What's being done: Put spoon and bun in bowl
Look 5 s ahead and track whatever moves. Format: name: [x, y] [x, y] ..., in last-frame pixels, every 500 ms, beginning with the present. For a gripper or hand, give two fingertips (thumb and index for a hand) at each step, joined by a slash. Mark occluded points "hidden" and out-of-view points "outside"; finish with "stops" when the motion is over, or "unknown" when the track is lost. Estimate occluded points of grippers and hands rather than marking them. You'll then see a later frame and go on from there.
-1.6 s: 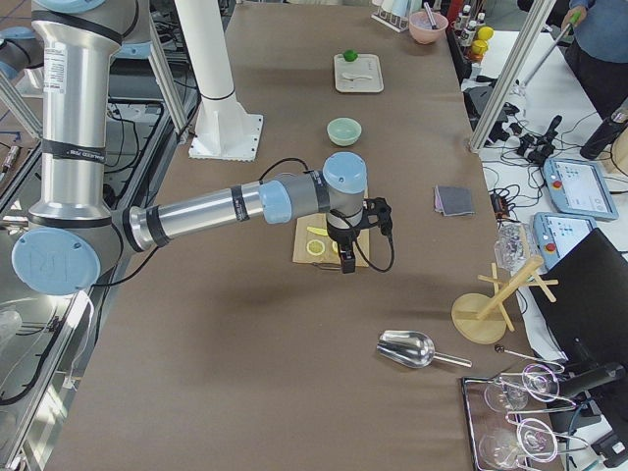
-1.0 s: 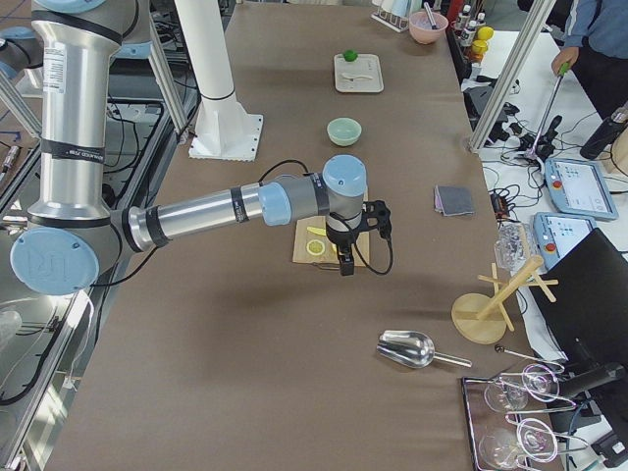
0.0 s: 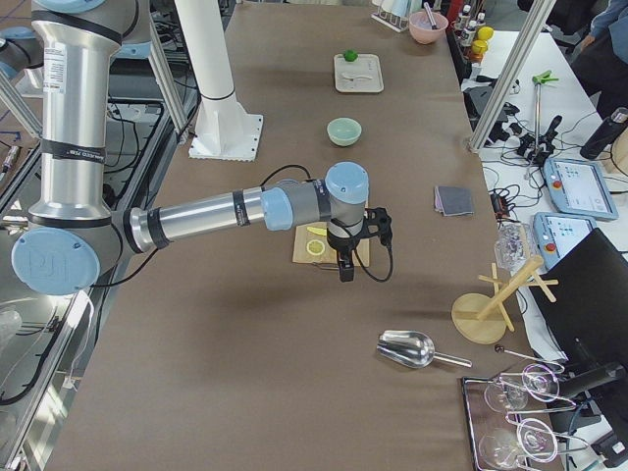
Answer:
white bun: hidden hidden [329, 204] [329, 204] [329, 204] [329, 204] [329, 204] [329, 204] [331, 193] [335, 173] [339, 154]
robot's left gripper: outside outside outside outside outside [353, 8]/[351, 16] [354, 31]/[352, 40] [354, 37]/[353, 46] [356, 38]/[355, 47] [353, 41]/[353, 51] [350, 46]/[349, 57]
robot's right gripper: [339, 247]/[344, 276] [341, 264]/[343, 296] [332, 285]/[334, 319] [336, 282]/[338, 315] [346, 242]/[348, 272] [338, 195]/[340, 220] [327, 184]/[328, 205] [327, 190]/[328, 208] [329, 192]/[331, 209] [329, 196]/[329, 200] [338, 159]/[338, 163]

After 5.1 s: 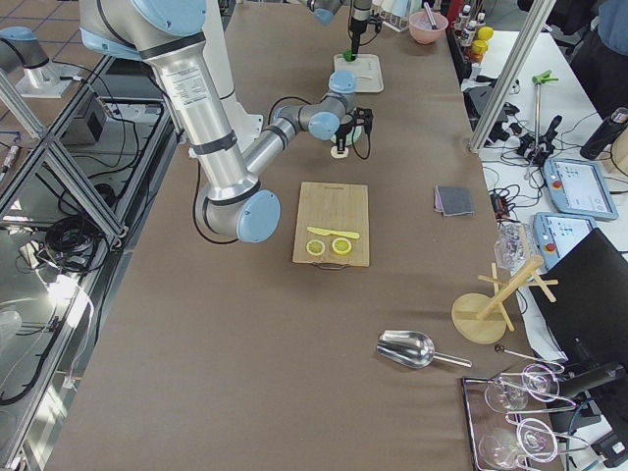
white bun: [339, 151] [341, 145] [342, 139] [343, 134] [343, 134] [343, 134] hidden hidden hidden hidden [343, 134]
white spoon: [356, 78] [356, 78] [356, 78] [356, 78] [356, 78] [356, 78] [356, 78] [356, 86] [354, 107] [352, 128] [352, 130]
hand on the left: outside outside outside outside outside outside outside outside outside [601, 52]/[598, 59] [584, 47]/[579, 51]
robot's left gripper: [350, 47]/[349, 57] [348, 54]/[347, 64] [346, 59]/[345, 69] [346, 60]/[345, 70] [350, 64]/[349, 74] [353, 70]/[353, 79] [354, 74]/[354, 76] [355, 84]/[355, 86] [351, 113]/[351, 116] [351, 112]/[352, 120] [354, 65]/[353, 74]
robot's right gripper: [339, 151]/[339, 155] [343, 126]/[342, 129] [343, 121]/[342, 126] [348, 111]/[345, 128] [356, 127]/[354, 147] [357, 133]/[355, 153] [355, 137]/[353, 158] [351, 160]/[351, 183] [351, 187]/[353, 210] [349, 193]/[352, 217] [352, 211]/[356, 237]

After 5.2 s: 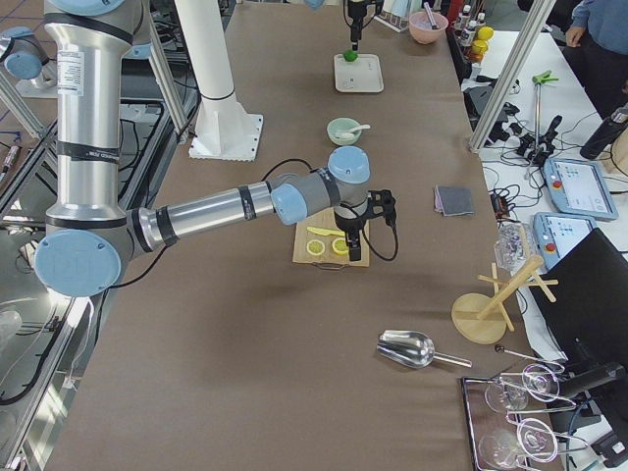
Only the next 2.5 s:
green-handled reacher tool: [538, 114] [538, 114] [538, 114] [540, 112] [544, 107] [549, 103]
hand on the left: [576, 44]/[570, 47] [573, 47]/[567, 50] [570, 50]/[564, 53] [571, 53]/[563, 55] [574, 55]/[563, 58] [577, 58]/[564, 61]
robot's left gripper: [356, 40]/[352, 50] outside/[348, 0] outside stops
robot's right gripper: [349, 228]/[354, 256] [343, 257]/[349, 288] [344, 265]/[349, 298] [351, 267]/[356, 299] [356, 268]/[362, 300] [357, 267]/[363, 300]

